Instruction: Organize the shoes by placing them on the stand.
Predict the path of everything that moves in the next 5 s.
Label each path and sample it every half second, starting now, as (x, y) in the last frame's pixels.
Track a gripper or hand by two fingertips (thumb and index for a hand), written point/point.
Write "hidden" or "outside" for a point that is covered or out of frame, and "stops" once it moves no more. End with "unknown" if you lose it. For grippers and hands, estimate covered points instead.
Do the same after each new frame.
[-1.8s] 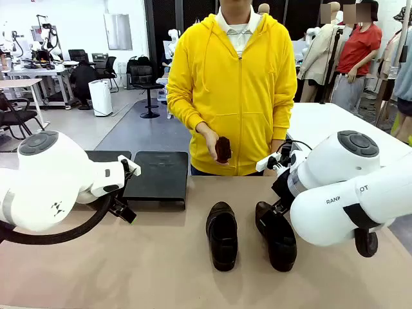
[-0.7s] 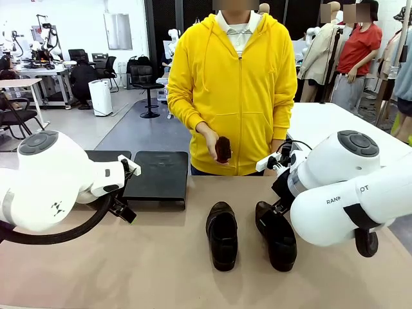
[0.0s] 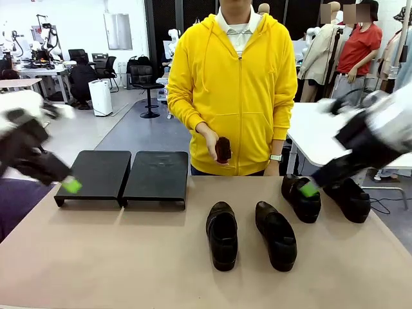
black leather shoe: (302, 198) (302, 198) (302, 198) (302, 198) (285, 181) (265, 159) (243, 143) (233, 139) (229, 138) (231, 139) (233, 141)
brown shoe brush: (223, 149) (223, 150) (223, 149) (224, 150) (222, 150) (220, 151) (214, 150) (207, 147) (205, 136) (210, 123) (219, 122)
hand on the left: (219, 138)/(216, 160) (219, 139)/(216, 160) (220, 139)/(216, 160) (220, 139)/(217, 161) (218, 139)/(215, 161) (216, 139)/(212, 160) (211, 139)/(206, 159) (203, 136)/(199, 155) (201, 127)/(201, 142) (212, 116)/(215, 127) (229, 115)/(227, 124)
hand on the right: (265, 176)/(269, 185) (252, 174)/(256, 178) (279, 159)/(280, 170) (301, 178)/(317, 194) (290, 167)/(305, 186) (271, 147)/(281, 167) (250, 132)/(256, 154) (239, 128)/(246, 150) (236, 126)/(243, 148) (238, 128)/(245, 149) (241, 129)/(247, 151)
robot's left gripper: (80, 190)/(57, 185) outside stops
robot's right gripper: (326, 185)/(302, 192) outside outside outside outside (345, 178)/(317, 177) outside outside (367, 188)/(338, 169) (272, 201)/(242, 191) (331, 180)/(302, 165)

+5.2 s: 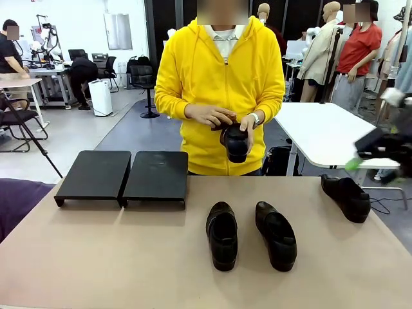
black leather shoe: (234, 142) (233, 140) (233, 142) (261, 150) (285, 174) (304, 197) (305, 201) stops
brown shoe brush: (223, 122) (209, 114) (206, 127) (210, 131) (216, 131) (221, 131) (221, 131) (223, 131) (217, 128) (212, 128) (210, 127)
hand on the left: (236, 115)/(232, 123) (207, 110)/(217, 120) (202, 126)/(211, 136) (206, 131)/(216, 140) (212, 132)/(221, 141) (217, 132)/(226, 142) (217, 132)/(226, 142) (221, 130)/(230, 140) (217, 124)/(224, 135) (212, 124)/(220, 135) (210, 124)/(218, 135)
hand on the right: (242, 130)/(248, 152) (240, 128)/(247, 150) (241, 129)/(247, 152) (269, 137)/(278, 161) (295, 163)/(303, 179) (315, 187)/(322, 196) (306, 182)/(313, 195) (265, 157)/(264, 167) outside outside outside
robot's right gripper: (373, 183)/(341, 167) outside/(396, 170) (343, 182)/(312, 174) (403, 174)/(375, 156) outside outside outside (406, 196)/(376, 177) (278, 206)/(247, 201) (256, 214)/(226, 209) (256, 223)/(226, 221)

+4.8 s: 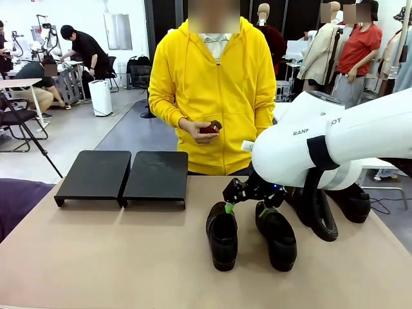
black leather shoe: (222, 236) (222, 236) (222, 236) (222, 236) (218, 237) (206, 247) (167, 249) (157, 250) stops
black leather shoe: (348, 198) (348, 198) (348, 198) (348, 198) (348, 198) (348, 198) (348, 198) (348, 198) (348, 198) (338, 179) (308, 162)
brown shoe brush: (210, 127) (209, 127) (213, 129) (217, 131) (223, 133) hidden (234, 132) (234, 132) (232, 133) hidden hidden
hand on the left: (210, 124)/(218, 135) (209, 124)/(217, 135) (213, 126)/(221, 136) (218, 128)/(226, 138) (226, 130)/(231, 141) (231, 130)/(236, 141) (234, 128)/(240, 139) (234, 129)/(241, 140) (233, 129)/(239, 140) (231, 128)/(237, 140) (227, 128)/(234, 139)
hand on the right: outside outside outside outside outside (311, 143)/(324, 152) outside (366, 185)/(375, 199) (360, 192)/(370, 205) outside outside
robot's right gripper: (257, 215)/(228, 210) (252, 234)/(223, 232) (246, 239)/(220, 237) (240, 241)/(227, 240) (233, 240)/(231, 240) (222, 249)/(220, 248) (176, 255)/(174, 255) (168, 254)/(167, 253) (174, 253)/(160, 250) (201, 240)/(170, 233) (227, 233)/(193, 228)

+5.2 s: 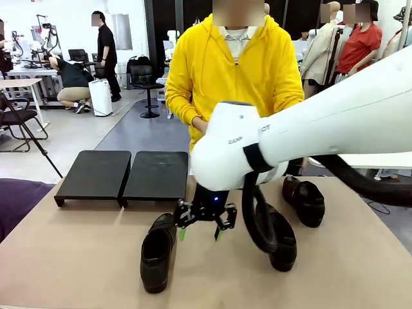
black leather shoe: (283, 156) hidden hidden (245, 140) (246, 142) (252, 145) (259, 145) (260, 143) stops
brown shoe brush: hidden hidden hidden (214, 130) (217, 131) (229, 126) (242, 121) (244, 121) (246, 120) stops
hand on the left: (224, 127)/(231, 139) (216, 127)/(224, 138) (214, 127)/(222, 137) (214, 127)/(223, 137) (216, 127)/(225, 138) (234, 120)/(237, 131) (254, 115)/(250, 124) (256, 114)/(253, 122) (258, 112)/(256, 120) stops
hand on the right: (293, 147)/(303, 169) outside outside (254, 129)/(261, 153) (256, 132)/(260, 155) (260, 134)/(265, 156) (268, 134)/(275, 157) (270, 132)/(277, 154) stops
robot's left gripper: outside outside outside outside outside outside outside (129, 215)/(93, 208) (205, 229)/(165, 226) (202, 233)/(162, 231) (195, 239)/(158, 242)
robot's right gripper: (215, 240)/(182, 237) (197, 246)/(164, 246) (242, 233)/(209, 230) (376, 216)/(340, 197) outside/(408, 191) outside/(399, 190) stops

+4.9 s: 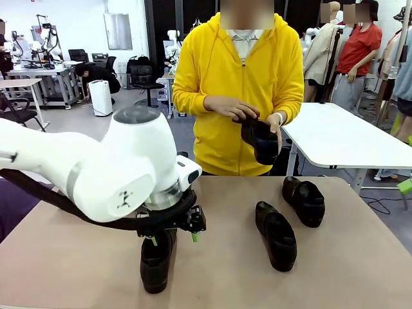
black leather shoe: (158, 253) (158, 253) (159, 254) (159, 254) (160, 254) (159, 252) (165, 229) (129, 217) (93, 205) (76, 198) (75, 179)
black leather shoe: (261, 142) (260, 140) (260, 139) (259, 138) (259, 137) (262, 136) (263, 136) (260, 134) (258, 132) stops
brown shoe brush: (246, 117) (245, 116) (245, 115) (245, 114) (245, 113) (247, 113) (250, 113) (248, 112) (246, 110) (244, 109) (243, 109)
hand on the left: (259, 111)/(256, 117) (257, 110)/(255, 115) (257, 110)/(255, 115) (257, 109)/(254, 115) (256, 108)/(254, 114) (259, 108)/(257, 113) (261, 108)/(259, 114) (259, 106)/(257, 112) (256, 104)/(254, 111) (254, 103)/(252, 110) (252, 103)/(251, 109)
hand on the right: (273, 132)/(279, 153) (272, 131)/(277, 153) (272, 130)/(277, 152) (271, 129)/(276, 150) (272, 128)/(278, 149) (274, 127)/(281, 149) (275, 126)/(281, 148) (272, 125)/(278, 147) (270, 123)/(275, 145) (268, 122)/(273, 144) (267, 122)/(272, 144)
robot's left gripper: (196, 238)/(159, 240) (190, 261)/(154, 263) (193, 258)/(158, 262) (185, 259)/(166, 261) (174, 260)/(172, 260) (173, 259)/(172, 259) (181, 238)/(180, 238) (103, 229)/(103, 229) (77, 203)/(76, 203) (85, 209)/(85, 209) (64, 183)/(63, 183)

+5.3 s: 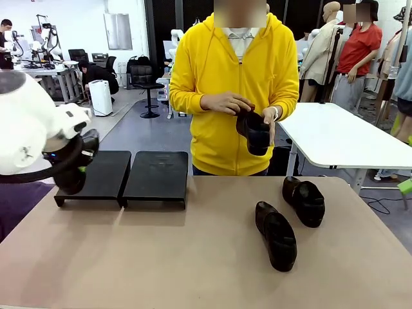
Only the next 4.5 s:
black leather shoe: (254, 132) (254, 132) (254, 132) (254, 131) (254, 131) (252, 130) (248, 128) (245, 126) stops
brown shoe brush: (241, 109) (242, 110) (243, 110) (244, 110) (243, 109) (235, 109) (227, 109) (228, 108) stops
hand on the left: (251, 103)/(250, 109) (251, 103)/(251, 110) (252, 104)/(251, 111) (253, 103)/(251, 110) (251, 103)/(250, 110) (243, 103)/(242, 110) (235, 102)/(233, 110) (236, 101)/(234, 108) stops
hand on the right: (267, 123)/(272, 145) (266, 123)/(271, 145) (266, 123)/(271, 145) (265, 121)/(271, 144) (265, 120)/(271, 143) (263, 120)/(269, 142) (259, 117)/(265, 140) (257, 115)/(263, 136) stops
robot's left gripper: (79, 168)/(78, 168) (86, 165)/(86, 165) (82, 171)/(81, 171) (82, 168)/(81, 168) (89, 168)/(76, 167) (101, 164)/(75, 161) (108, 172)/(77, 174) (52, 220)/(23, 220) (25, 235)/outside (33, 239)/outside

